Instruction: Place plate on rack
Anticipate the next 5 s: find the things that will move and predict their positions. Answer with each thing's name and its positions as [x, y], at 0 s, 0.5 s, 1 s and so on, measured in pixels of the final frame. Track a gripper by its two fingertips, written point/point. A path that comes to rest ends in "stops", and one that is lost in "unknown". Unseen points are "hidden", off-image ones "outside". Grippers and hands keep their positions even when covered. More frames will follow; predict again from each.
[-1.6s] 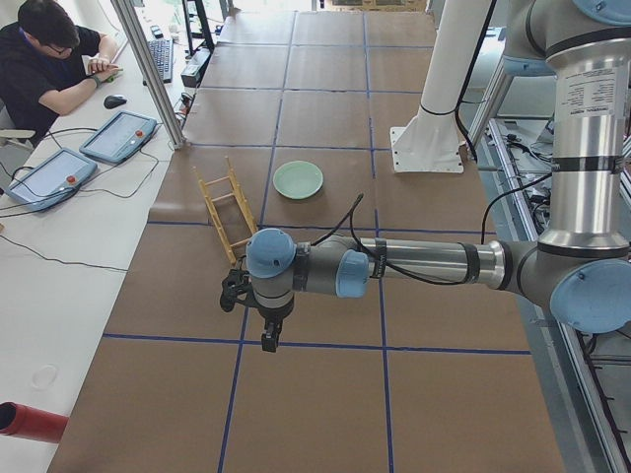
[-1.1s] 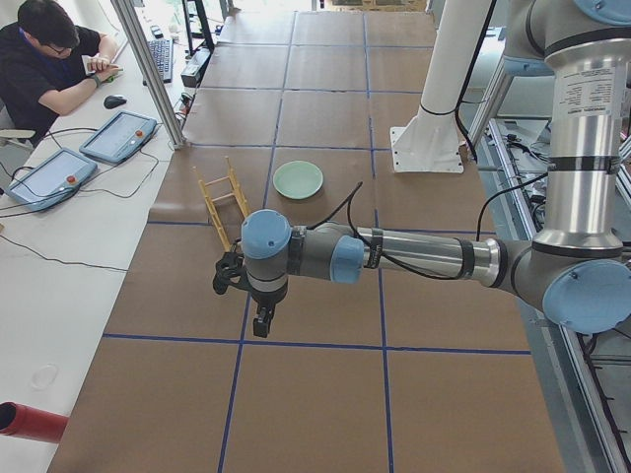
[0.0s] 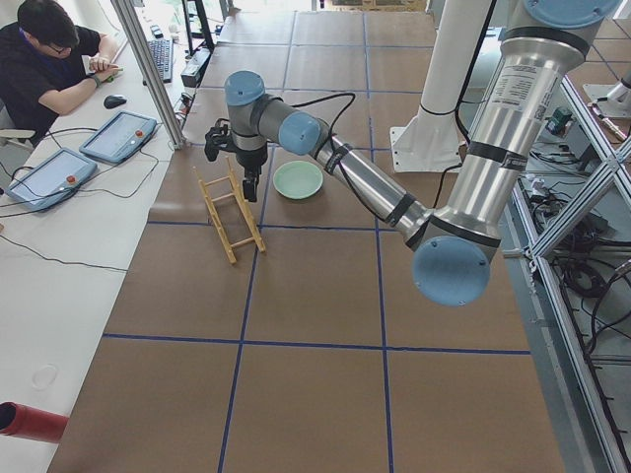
light green plate: [298, 179] [298, 179] [298, 179] [298, 179] [298, 179] [298, 179] [298, 179] [299, 179] [301, 179] [300, 172] [293, 157]
robot's left gripper: [253, 201]/[258, 176] [276, 172]/[277, 151] [293, 161]/[292, 144] [297, 159]/[295, 144] [295, 167]/[293, 153] [295, 171]/[293, 157] [298, 171]/[296, 160] [298, 171]/[298, 164] [299, 166]/[299, 165] [303, 155]/[303, 155] [298, 141]/[298, 140]

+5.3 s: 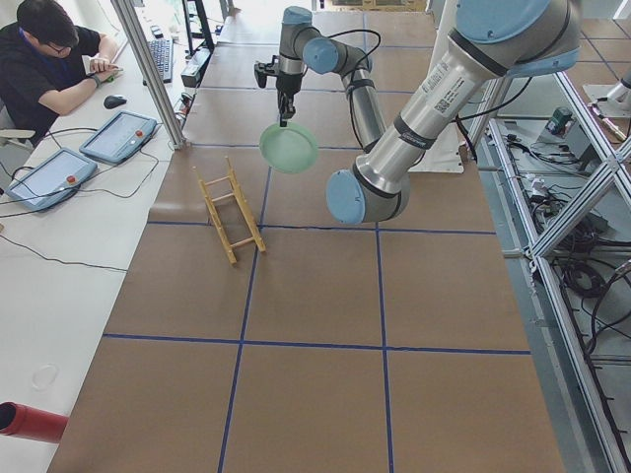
light green plate: [289, 148] [274, 136] [259, 125] [244, 119] [228, 129] [212, 139] [204, 143] [197, 145] [195, 147] [198, 151] [201, 155]
robot's left gripper: [282, 127]/[282, 126] [265, 96]/[265, 95] [259, 85]/[259, 84] [245, 90]/[245, 89] [230, 114]/[230, 113] [217, 111]/[217, 110] [207, 113]/[207, 112] [199, 116]/[199, 115] [197, 120]/[197, 119] [200, 122]/[200, 121] [204, 128]/[204, 127]

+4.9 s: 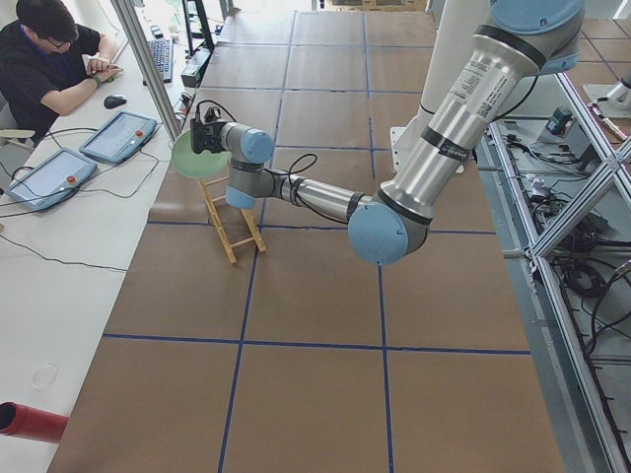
light green plate: [200, 154] [204, 158] [208, 162] [211, 166] stops
robot's left gripper: [203, 127]/[203, 126] [210, 131]/[210, 130] [211, 137]/[211, 136] [210, 143]/[210, 137] [210, 155]/[210, 129] [204, 159]/[205, 130] [202, 169]/[208, 141] [207, 188]/[219, 162] [227, 240]/[241, 216] [245, 284]/[258, 258] [252, 335]/[264, 302]

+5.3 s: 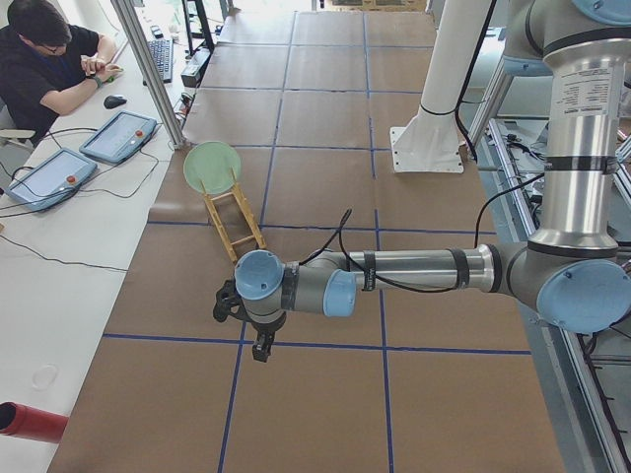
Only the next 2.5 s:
robot's left gripper: [266, 351]/[277, 316] [269, 350]/[281, 314] [269, 352]/[280, 316] [272, 356]/[282, 320] [277, 359]/[286, 323] [277, 359]/[287, 323]

